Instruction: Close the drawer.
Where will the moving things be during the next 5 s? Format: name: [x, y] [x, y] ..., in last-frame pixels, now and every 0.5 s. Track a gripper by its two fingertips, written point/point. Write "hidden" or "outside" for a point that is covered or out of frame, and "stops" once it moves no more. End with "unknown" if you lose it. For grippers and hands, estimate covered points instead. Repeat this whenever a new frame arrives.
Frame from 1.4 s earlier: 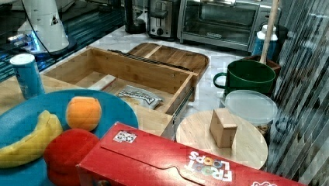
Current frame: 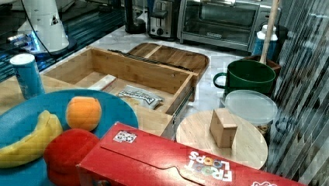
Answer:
wooden drawer with black handle: [123, 85] [123, 85] [123, 85] [123, 86] [118, 90] [106, 100] [94, 110] [85, 118] [76, 127] stops
black robot gripper: outside [168, 27]/[170, 26] [161, 39]/[164, 38] [153, 53]/[156, 52] [146, 65]/[149, 64] [141, 75]/[144, 74] [137, 84]/[140, 83] [128, 92]/[131, 91] [119, 101]/[122, 100] stops

